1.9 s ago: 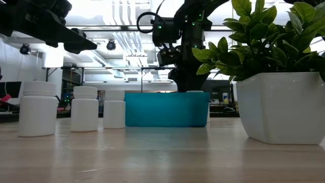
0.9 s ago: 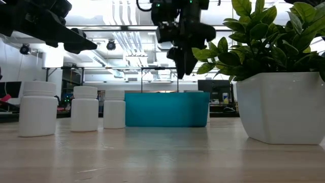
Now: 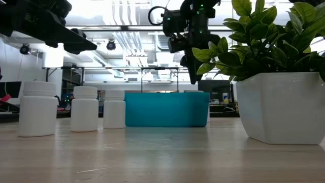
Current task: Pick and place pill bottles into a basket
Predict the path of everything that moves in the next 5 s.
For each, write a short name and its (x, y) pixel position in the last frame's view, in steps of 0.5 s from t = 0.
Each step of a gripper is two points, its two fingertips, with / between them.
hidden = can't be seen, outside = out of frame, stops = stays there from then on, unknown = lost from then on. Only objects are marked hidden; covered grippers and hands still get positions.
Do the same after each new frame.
robot's right gripper: (197, 84)/(192, 87) (196, 85)/(192, 88) (193, 79)/(191, 82) (200, 85)/(197, 87) (198, 83)/(195, 84) (197, 77)/(196, 78) (198, 84)/(196, 85) (200, 90)/(197, 91) (200, 96)/(197, 96) (201, 98)/(198, 98) (200, 99)/(197, 99)

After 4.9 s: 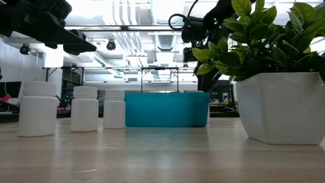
white pill bottle: (203, 109) (203, 109) (203, 109) (203, 109) (203, 109) (203, 109) (203, 109) (203, 109) (203, 109) (203, 109) (200, 102)
robot's right gripper: (200, 99)/(197, 99) (200, 102)/(197, 102) (200, 103)/(197, 103) (199, 104)/(196, 104) (199, 106)/(197, 106) (199, 108)/(197, 108) (197, 112)/(194, 112) (198, 117)/(195, 117) (197, 113)/(194, 113) (197, 113)/(195, 113) (200, 113)/(198, 113)

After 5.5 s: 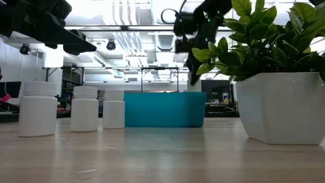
white pill bottle: (194, 83) (182, 66) (174, 64) (168, 72) (164, 85) (166, 93) (165, 99) (165, 103) (165, 103) hidden hidden
robot's left gripper: (94, 48)/(82, 42) (94, 48)/(82, 42) (94, 48)/(82, 42) (94, 48)/(82, 42) (95, 54)/(83, 49) stops
robot's right gripper: (190, 86)/(188, 87) (178, 68)/(176, 71) (169, 65)/(168, 68) (161, 73)/(159, 76) (160, 90)/(157, 93) (163, 96)/(160, 98) (161, 100)/(158, 102) (160, 105)/(158, 106) stops

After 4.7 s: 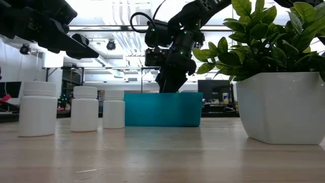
robot's left gripper: (97, 55)/(85, 50) (97, 55)/(85, 50) (97, 55)/(85, 50) (97, 54)/(85, 48) (97, 53)/(85, 47) (100, 46)/(89, 40) (101, 47)/(90, 41) (103, 50)/(92, 44) (103, 53)/(92, 48) (104, 50)/(93, 45) (104, 49)/(94, 43)
robot's right gripper: (161, 106)/(158, 107) (159, 104)/(157, 105) (155, 92)/(152, 94) (150, 58)/(148, 61) (157, 41)/(156, 44) (175, 40)/(174, 43) (187, 47)/(186, 51) (187, 48)/(186, 51) (193, 47)/(192, 50) (226, 21)/(222, 26) (247, 24)/(241, 29)

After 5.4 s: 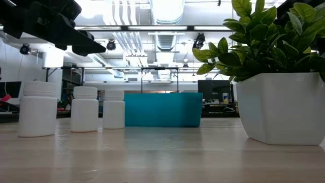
robot's left gripper: (104, 49)/(94, 43) (104, 49)/(94, 43) (104, 49)/(93, 43) (104, 49)/(94, 43) (104, 49)/(93, 43) (104, 49)/(93, 44) (104, 49)/(93, 44) (107, 42)/(97, 35) (112, 34)/(102, 28) (128, 35)/(117, 27) (123, 42)/(108, 32)
robot's right gripper: (250, 33)/(245, 37) (246, 48)/(243, 50) (244, 55)/(244, 55) (246, 43)/(246, 43) (249, 48)/(249, 48) (253, 46)/(253, 46) stops

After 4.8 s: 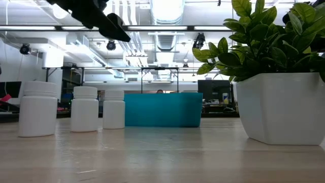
robot's left gripper: (128, 39)/(115, 30) (111, 45)/(93, 31) (89, 59)/(62, 43) (73, 73)/(42, 59) (65, 85)/(30, 77) (64, 85)/(27, 75) (66, 83)/(28, 72) (63, 80)/(20, 68) (65, 84)/(25, 77) (66, 91)/(26, 86) (66, 98)/(26, 94)

